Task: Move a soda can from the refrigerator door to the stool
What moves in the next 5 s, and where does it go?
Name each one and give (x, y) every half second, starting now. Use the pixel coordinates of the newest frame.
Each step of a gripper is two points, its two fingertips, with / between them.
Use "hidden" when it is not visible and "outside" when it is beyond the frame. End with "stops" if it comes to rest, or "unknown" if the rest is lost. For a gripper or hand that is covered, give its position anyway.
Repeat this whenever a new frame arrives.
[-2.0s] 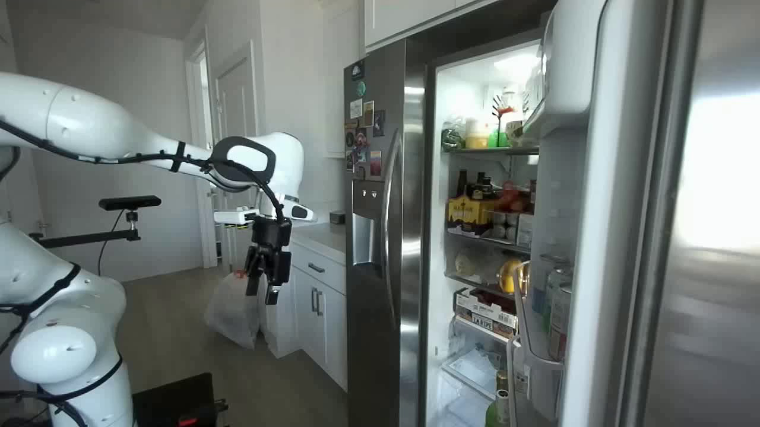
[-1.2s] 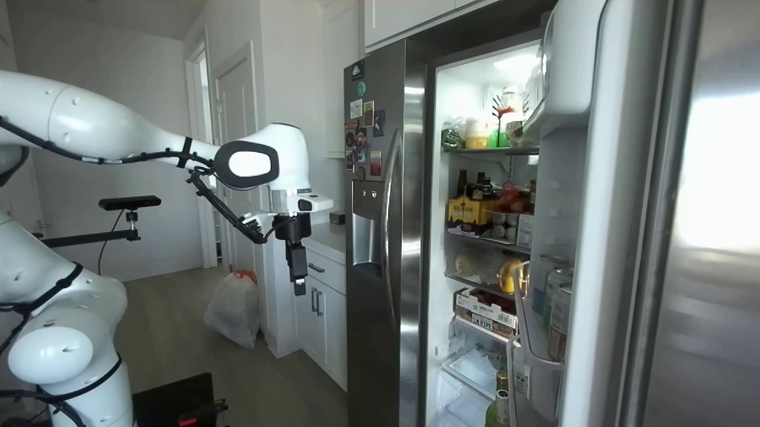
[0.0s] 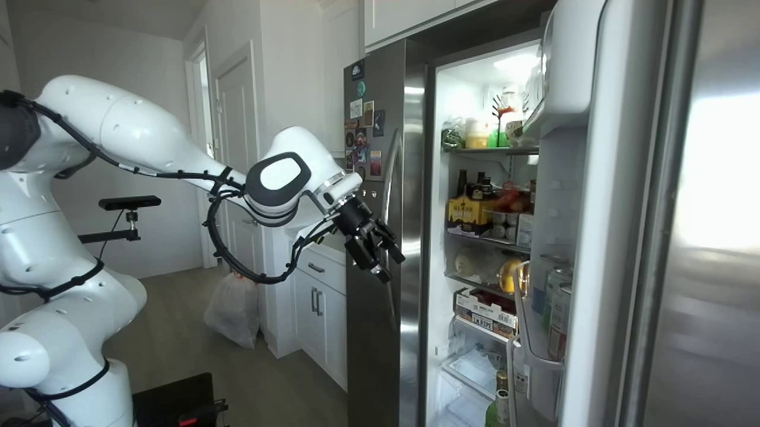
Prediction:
gripper: (390, 279)/(401, 261) (418, 279)/(433, 262) (451, 289)/(466, 271) (486, 297)/(496, 278) (519, 304)/(526, 287) (556, 324)/(559, 305) (586, 337)/(584, 316) (604, 343)/(601, 321) (617, 344)/(613, 326) (620, 344)/(615, 327) (618, 335)/(612, 318)

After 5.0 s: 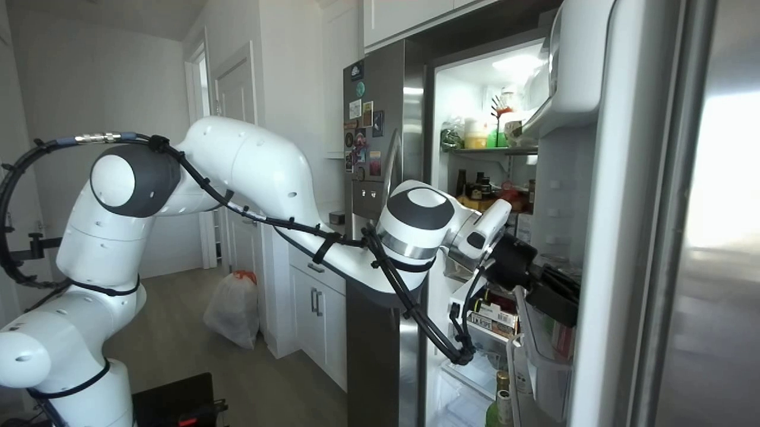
blue and white soda can: hidden hidden hidden hidden (486, 262) (447, 307) (409, 351) (394, 381) (394, 393) hidden hidden
gripper: (618, 335)/(612, 318) (611, 287)/(604, 274) (601, 231)/(594, 223) (562, 208)/(559, 203) (491, 236)/(495, 229) (431, 285)/(441, 275) (408, 335)/(424, 318) (399, 356)/(421, 338) (391, 406)/(419, 373) outside outside

